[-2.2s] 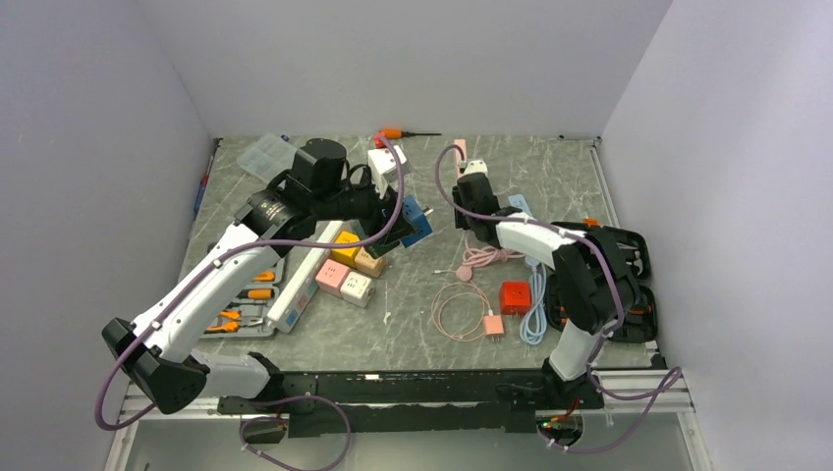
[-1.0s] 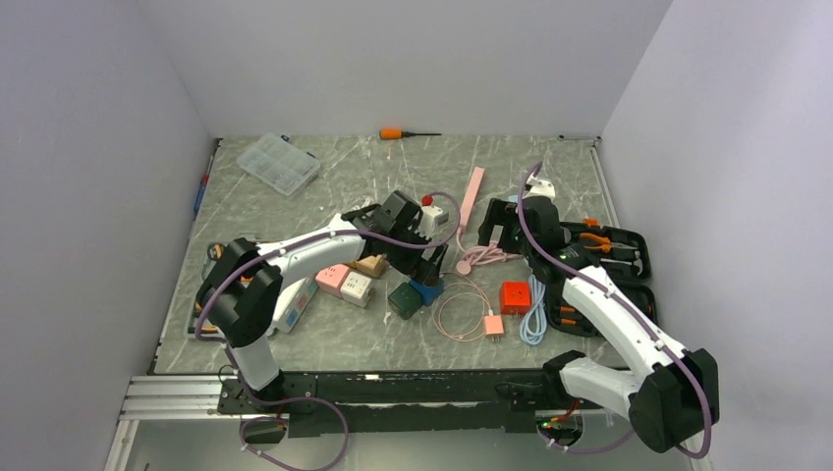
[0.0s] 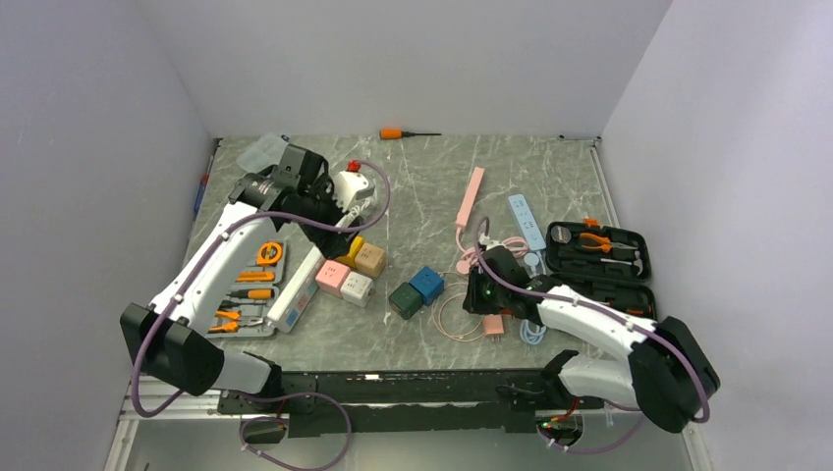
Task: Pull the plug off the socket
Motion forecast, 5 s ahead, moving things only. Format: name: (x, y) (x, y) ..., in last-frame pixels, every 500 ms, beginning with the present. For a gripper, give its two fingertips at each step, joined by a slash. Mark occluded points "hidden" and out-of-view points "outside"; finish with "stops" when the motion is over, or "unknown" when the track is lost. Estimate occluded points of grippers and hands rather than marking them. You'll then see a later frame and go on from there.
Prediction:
blue cube socket: (427, 284) (427, 284) (426, 284) (421, 292) (405, 318) (404, 323) (402, 323) (398, 324) (397, 324) hidden hidden
dark green cube plug: (405, 301) (405, 301) (405, 301) (400, 307) (377, 320) stops
robot's left gripper: (327, 223)/(348, 252) (317, 227)/(338, 259) (313, 235)/(333, 267) (302, 238)/(323, 271) (302, 239)/(323, 272) (303, 248)/(321, 284) (302, 262)/(318, 298) (301, 255)/(316, 293) (303, 252)/(318, 289) (309, 263)/(320, 305) (327, 269)/(330, 314)
robot's right gripper: (465, 305)/(471, 305) (487, 287)/(494, 289) (443, 248)/(461, 248) (428, 275)/(445, 272) (421, 316)/(435, 310) (393, 311)/(417, 282) (389, 339)/(400, 304) (393, 349)/(402, 312) (399, 347)/(410, 312) (391, 339)/(399, 316) (397, 344)/(403, 319)

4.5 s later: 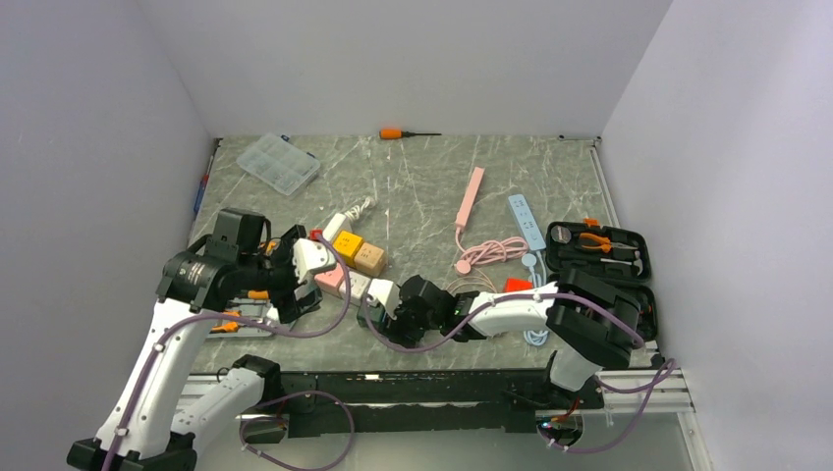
blue cube socket: hidden hidden (392, 306) (379, 293) (372, 288) (375, 283) (395, 286) (426, 306) (456, 315) hidden (484, 280)
dark green cube plug: (371, 316) (372, 319) (369, 297) (356, 276) (348, 270) (352, 266) (369, 262) (366, 254) (342, 235) (355, 253) (380, 275)
robot's left gripper: (309, 264)/(320, 305) (328, 269)/(331, 314) (334, 269)/(332, 311) (345, 276)/(336, 300) (364, 258)/(355, 282) (369, 256)/(362, 272) (385, 260)/(378, 277) (370, 238)/(365, 256) (357, 228)/(352, 247) (370, 247)/(362, 268) (396, 272)/(384, 292)
robot's right gripper: (391, 339)/(399, 316) (397, 343)/(403, 319) (388, 328)/(398, 303) (372, 311)/(383, 287) (365, 305)/(376, 282) (367, 298)/(379, 276) (389, 306)/(400, 284) (433, 342)/(442, 321) (451, 308)/(471, 295) (462, 269)/(486, 266) (471, 277)/(499, 278)

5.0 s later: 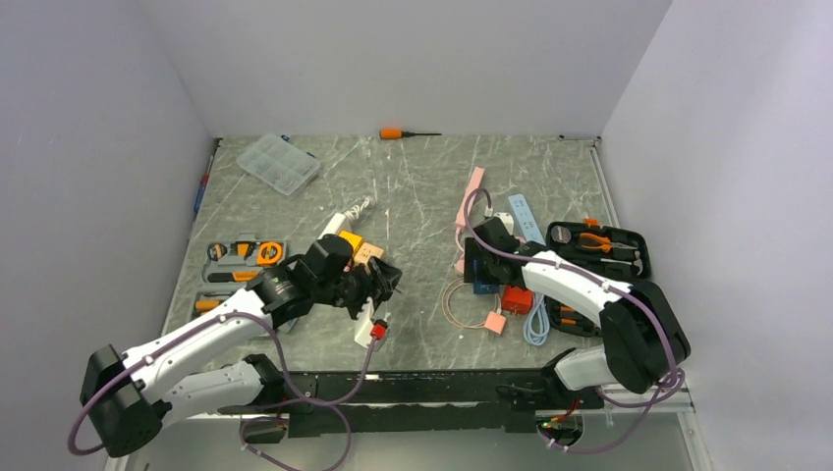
dark green cube plug: (383, 277) (424, 280) (456, 291) hidden (462, 299) stops
long white power strip: (307, 273) (307, 273) (307, 273) (307, 273) (307, 273) (307, 273) (307, 273) (333, 273) (354, 277) stops
yellow cube plug: (346, 247) (346, 247) (346, 247) (346, 247) (346, 247) (346, 247) (346, 247) (376, 262) (399, 271) stops
tan cube plug: (370, 259) hidden (370, 259) (370, 259) (370, 259) (370, 259) (370, 259) (394, 282) (414, 293) stops
pink cube plug: hidden hidden hidden hidden (332, 276) (333, 277) (334, 278) (351, 284) (371, 291) stops
white cube plug: hidden (357, 289) (357, 289) (357, 289) (357, 289) (357, 289) (357, 289) (367, 306) (385, 314) stops
robot's left gripper: (399, 275)/(386, 294) (441, 285)/(425, 303) (473, 298)/(455, 314) (485, 295)/(455, 320) (385, 199)/(387, 242) (291, 263)/(316, 285) (292, 277)/(310, 295) (317, 283)/(324, 291) (333, 278)/(350, 302) (321, 288)/(336, 312) (323, 296)/(329, 304)
robot's right gripper: (470, 275)/(499, 276) (466, 220)/(504, 226) (481, 231)/(517, 242) (486, 233)/(522, 244) (475, 220)/(511, 228) (425, 233)/(461, 232) (428, 227)/(464, 226) (443, 248)/(474, 247) (444, 270)/(476, 267) (400, 270)/(432, 259) (385, 279)/(418, 267)

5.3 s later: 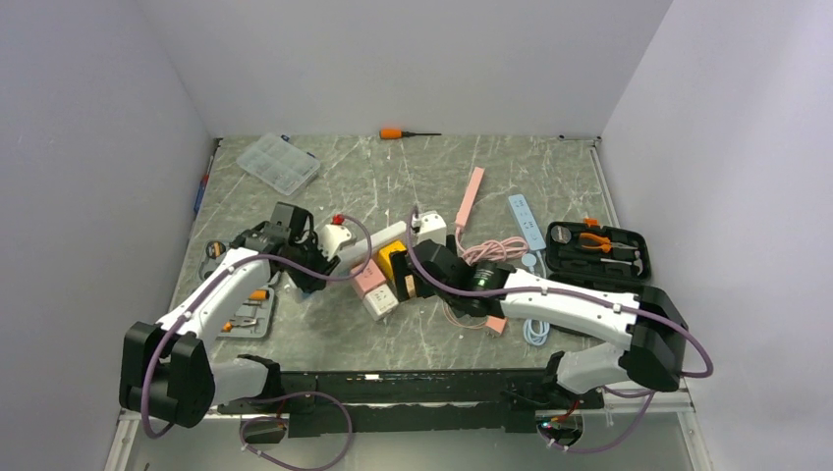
long white power strip: (349, 259) (348, 260) (347, 260) (347, 260) (346, 260) (344, 255) (339, 255) (338, 254) (337, 243) (340, 239) (346, 249)
yellow cube plug: (393, 258) (388, 256) hidden hidden (383, 257) (383, 251) hidden hidden (384, 229) (386, 235) (394, 250)
pink cube plug: (367, 278) (363, 280) (364, 281) (362, 278) (361, 275) (363, 273) (359, 276) (360, 277) (363, 296) (363, 305) (363, 304)
white cube plug: (380, 302) (376, 303) (377, 304) (377, 301) (378, 299) (381, 298) (375, 298) (376, 300) (382, 317) stops
robot's left gripper: (318, 277)/(324, 286) (313, 279)/(319, 287) (312, 281)/(319, 289) (310, 280)/(316, 288) (312, 276)/(319, 285) (314, 271)/(321, 280) (310, 274)/(317, 282) (307, 268)/(315, 276) (301, 251)/(309, 259) (311, 257)/(319, 266) (317, 263)/(323, 272)
robot's right gripper: (397, 281)/(433, 269) (367, 287)/(397, 271) (341, 284)/(371, 265) (335, 280)/(364, 261) (354, 296)/(382, 275) (349, 284)/(376, 264) (343, 278)/(362, 264) (346, 278)/(364, 266) (355, 303)/(372, 290) (364, 289)/(391, 269) (383, 254)/(413, 236)

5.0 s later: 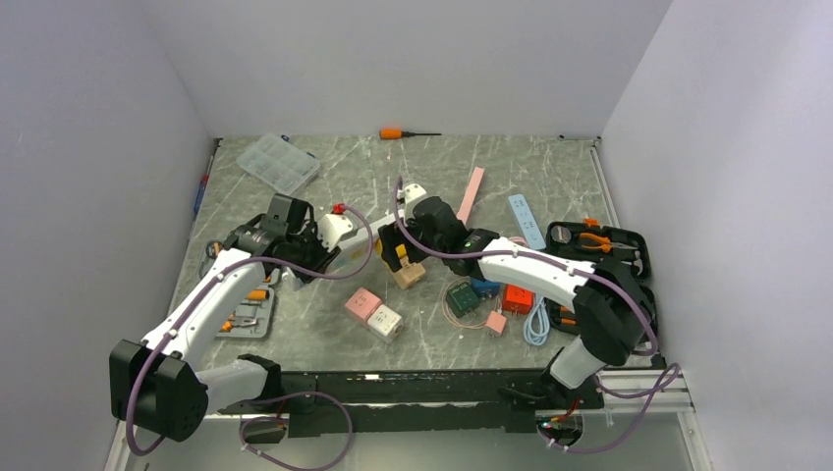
long white power strip: (346, 250) (348, 252) (345, 242) (343, 233) (362, 231) (377, 231) (376, 234) stops
yellow cube plug: (394, 251) (396, 256) hidden hidden hidden (415, 271) (415, 271) (415, 271) hidden hidden hidden
tan cube plug: (409, 273) (411, 276) (422, 284) (429, 294) stops
robot's left gripper: (317, 263)/(324, 273) (319, 265)/(325, 274) (322, 260)/(328, 269) (309, 246)/(317, 255) (331, 250)/(337, 259) (343, 247)/(351, 258) (332, 248)/(349, 274) (302, 238)/(324, 265) (306, 256)/(322, 284) (307, 273)/(320, 302) (311, 273)/(321, 307)
robot's right gripper: (383, 255)/(414, 237) (381, 263)/(409, 245) (388, 261)/(407, 250) (402, 282)/(422, 272) (403, 288)/(435, 274) (421, 267)/(455, 260) (463, 309)/(502, 306) (433, 246)/(473, 243) (395, 271)/(431, 256) (368, 307)/(397, 281) (372, 331)/(395, 301)

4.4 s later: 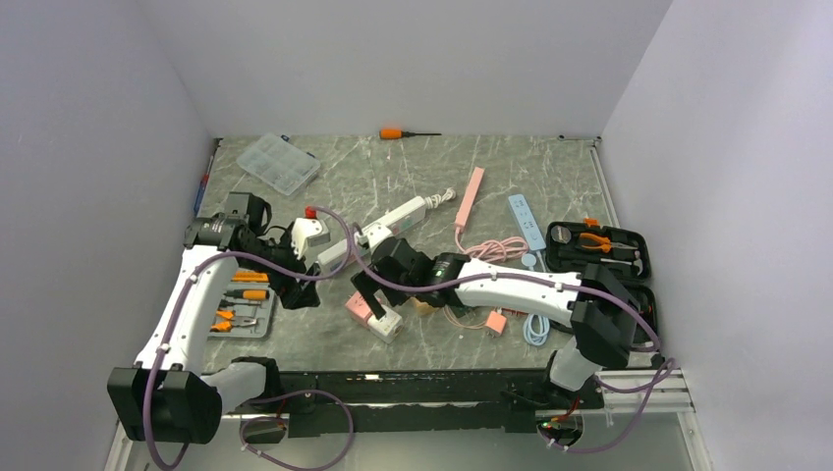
pink cube plug: (363, 304) (363, 304) (363, 304) (363, 304) (363, 306) (361, 312) hidden hidden (375, 322) (379, 327) (379, 331)
white cube plug: (384, 323) (384, 323) (384, 323) (384, 323) (381, 325) (367, 339) (355, 342) (353, 340) stops
robot's left gripper: (307, 273)/(320, 302) (311, 273)/(321, 306) (311, 264)/(322, 302) (308, 260)/(319, 300) (305, 257)/(319, 296) (285, 240)/(310, 273) (244, 217)/(282, 236) (225, 221)/(265, 235) (235, 227)/(273, 244) (247, 230)/(282, 249) (255, 235)/(289, 258)
robot's right gripper: (370, 304)/(400, 279) (370, 328)/(395, 299) (380, 338)/(394, 316) (377, 343)/(398, 312) (386, 304)/(386, 304) (388, 325)/(388, 325) (349, 335)/(349, 335) (332, 299)/(334, 297) (357, 301)/(358, 299) (379, 299)/(387, 290) (376, 307)/(389, 291)

